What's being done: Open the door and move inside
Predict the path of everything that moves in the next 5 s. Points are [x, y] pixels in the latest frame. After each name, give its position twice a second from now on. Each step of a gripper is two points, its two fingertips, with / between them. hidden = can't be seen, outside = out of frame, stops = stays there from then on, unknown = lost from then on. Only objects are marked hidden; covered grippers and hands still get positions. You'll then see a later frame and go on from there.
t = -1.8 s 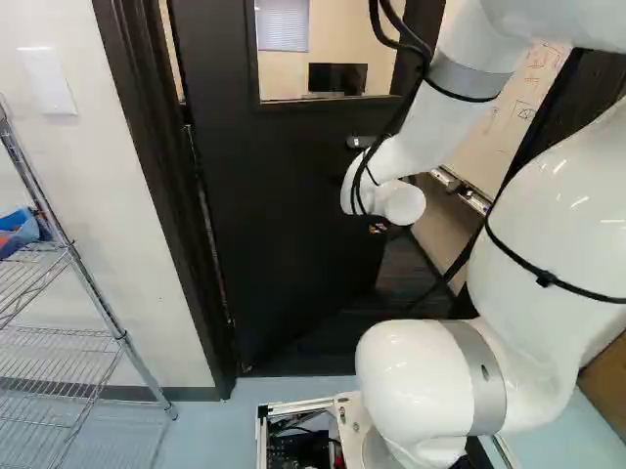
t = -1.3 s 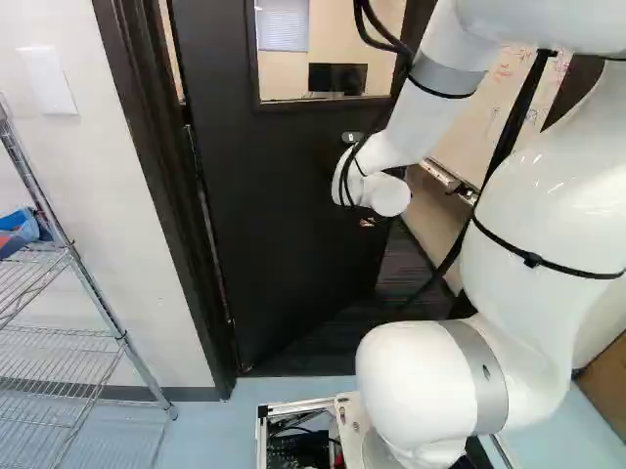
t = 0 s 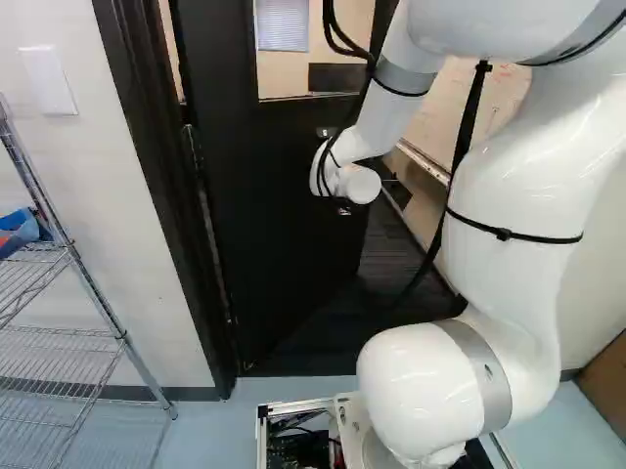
dark door with window: [289, 164] [282, 164] [276, 163] [268, 162] [259, 162] [250, 162] [241, 163] [233, 165] [224, 167] [218, 169] [214, 171]
robot's right gripper: [311, 166]/[347, 167] [302, 165]/[337, 165] [294, 163]/[328, 163] [285, 162]/[319, 162] [276, 161]/[310, 160] [267, 160]/[301, 159] [258, 160]/[291, 158] [248, 160]/[282, 157] [239, 161]/[273, 157] stops

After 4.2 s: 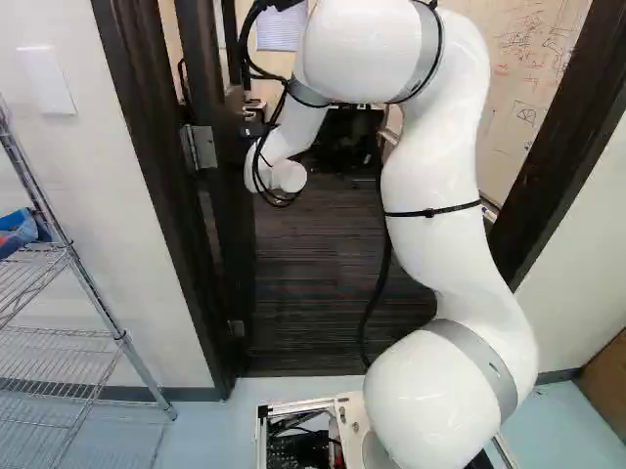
robot's right gripper: [236, 161]/[270, 157] [232, 162]/[266, 157] [241, 161]/[274, 157] [254, 161]/[288, 157] [268, 161]/[301, 158] [281, 163]/[315, 160] [293, 166]/[327, 162] [300, 170]/[335, 165] [311, 175]/[346, 168] [318, 177]/[355, 171] [319, 181]/[356, 176]

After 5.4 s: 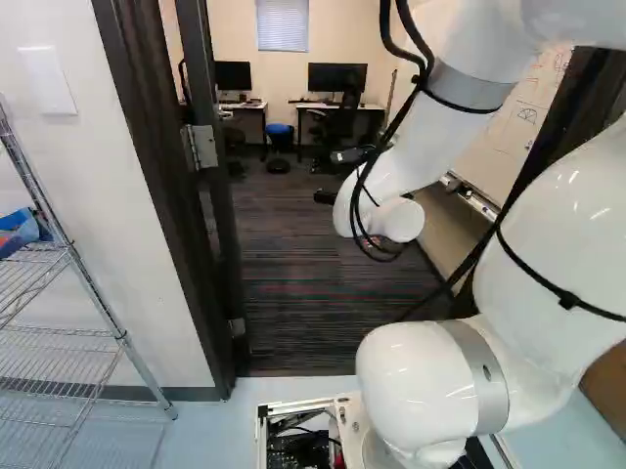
dark door with window: [212, 172] [212, 172] [212, 173] [212, 173] [204, 176] [185, 182] [166, 188] [149, 196] [132, 204] [116, 213] [104, 228]
robot's right gripper: [319, 189]/[358, 184] [322, 202]/[362, 199] [324, 211]/[366, 209] stops

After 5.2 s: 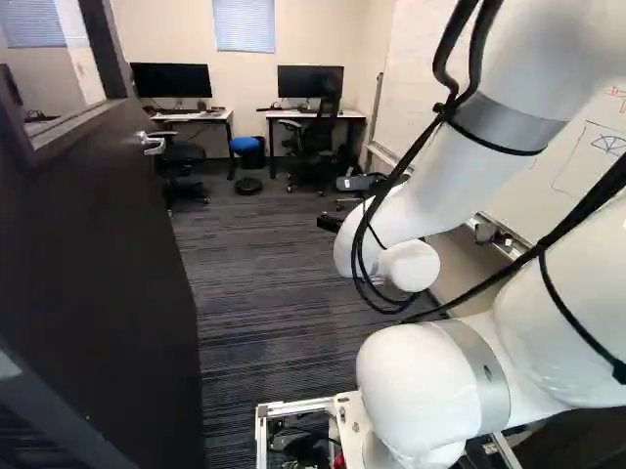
dark door with window: [100, 234] [91, 244] [83, 251] [75, 265] [68, 296] [64, 332] [61, 369] [55, 399] [46, 419] hidden hidden

